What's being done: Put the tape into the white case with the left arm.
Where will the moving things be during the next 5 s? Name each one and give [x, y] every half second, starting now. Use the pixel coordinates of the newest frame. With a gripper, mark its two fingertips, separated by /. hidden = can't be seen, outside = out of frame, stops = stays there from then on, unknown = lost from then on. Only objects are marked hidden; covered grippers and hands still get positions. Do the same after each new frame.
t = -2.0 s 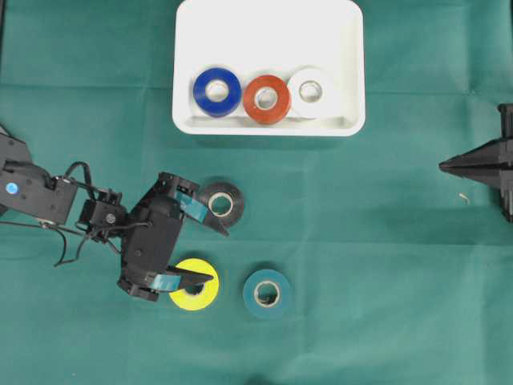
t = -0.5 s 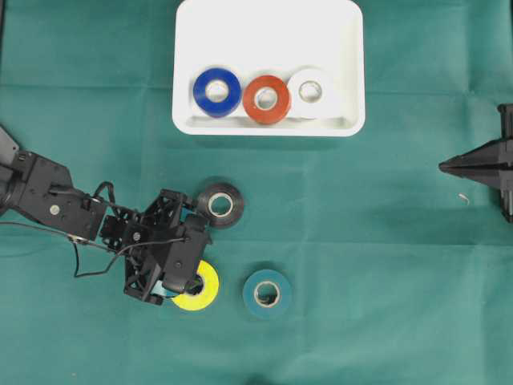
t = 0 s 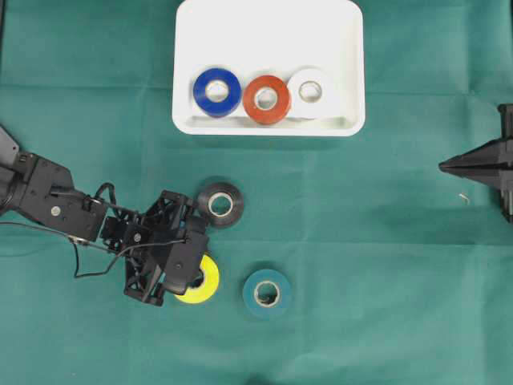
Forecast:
yellow tape roll: [195, 279] [195, 278] [202, 252] [210, 227] [225, 147] [247, 76] [264, 42] [276, 35] [287, 36] [297, 41] [310, 44]
robot's left gripper: [207, 253]/[200, 274] [207, 257]/[202, 270] [203, 269]/[197, 284] [214, 236]/[209, 251] [230, 123]/[230, 138] [248, 53]/[250, 68] [262, 13]/[266, 27] outside/[274, 36] outside/[277, 49] [244, 78]/[249, 133] [220, 138]/[218, 195]

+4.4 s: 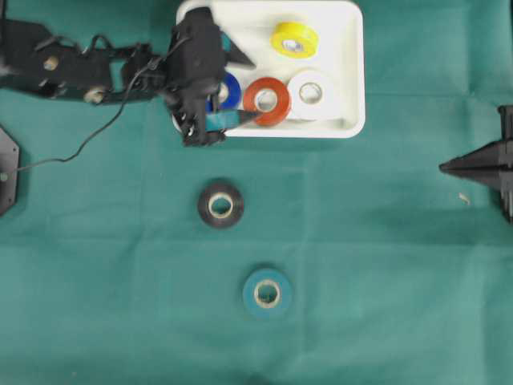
yellow tape roll: [294, 40] [307, 43] [320, 46] [331, 48] stops
teal tape roll: [267, 294] [267, 294] [267, 294] [267, 294] [267, 294] [267, 294] [267, 294] [269, 291] [271, 289] [272, 286] [265, 282]
robot's left gripper: [252, 59]/[259, 114] [223, 127]/[224, 183] [208, 157]/[202, 214] [209, 159]/[203, 216] [221, 178]/[214, 233] [252, 204]/[244, 256] [270, 217]/[266, 268] [268, 237]/[268, 286] [270, 245]/[270, 294] [273, 264]/[273, 278] [269, 262]/[269, 276]

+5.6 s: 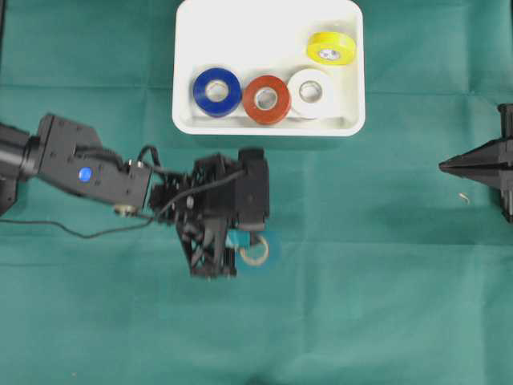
teal tape roll: [255, 251] [257, 182] [256, 121] [258, 91] [260, 62] [262, 39] stops
robot's left gripper: [260, 223]/[260, 238] [260, 157]/[262, 171] [255, 97]/[259, 110] [244, 38]/[248, 51] [247, 3]/[252, 15] [255, 5]/[268, 41] [248, 4]/[264, 49] [224, 46]/[234, 95] [213, 114]/[213, 166] [189, 138]/[186, 187] [181, 149]/[179, 197]

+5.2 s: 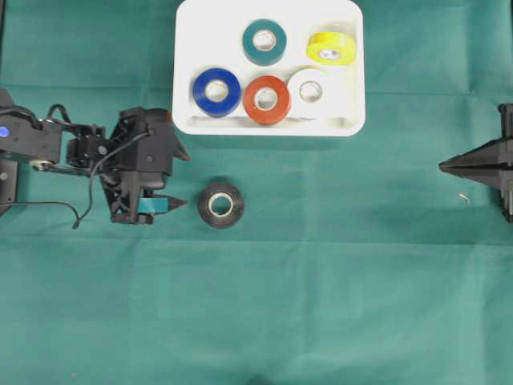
black tape roll: [220, 205] [220, 205] [220, 205] [220, 205] [220, 205] [222, 205] [224, 205] [225, 205] [227, 199] [226, 195] [222, 194]
robot's left gripper: [188, 156]/[185, 204] [208, 162]/[218, 205] [208, 169]/[220, 211] [219, 175]/[229, 220] [219, 180]/[226, 225] [224, 177]/[233, 220] [226, 172]/[232, 217] [225, 168]/[231, 212] [228, 181]/[230, 193] [224, 196]/[225, 208] [224, 190]/[224, 203]

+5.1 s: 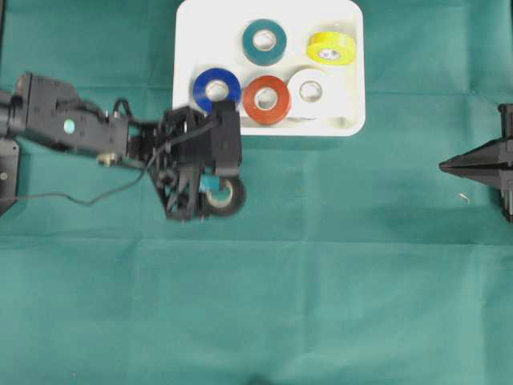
black tape roll: [220, 193] [222, 96] [221, 50] stops
robot's left gripper: [225, 173]/[226, 185] [223, 79]/[226, 91] [218, 29]/[222, 40] [216, 22]/[225, 49] [217, 35]/[227, 85] [225, 99]/[223, 153] [233, 133]/[226, 187] [233, 130]/[226, 185] [213, 126]/[206, 183] [165, 122]/[159, 180] [142, 122]/[136, 181]

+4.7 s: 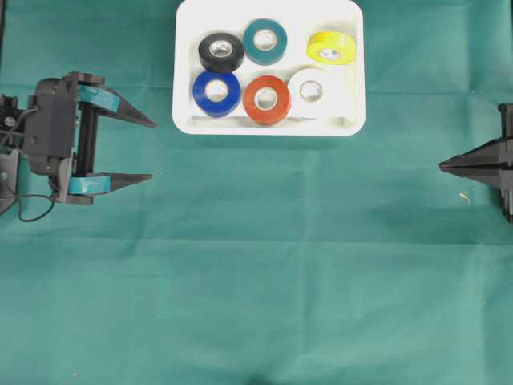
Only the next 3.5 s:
robot's left gripper: [154, 122]/[148, 180] [137, 125]/[132, 183] [131, 127]/[126, 184] [114, 129]/[109, 185] [91, 128]/[87, 184] [80, 127]/[76, 184] stops

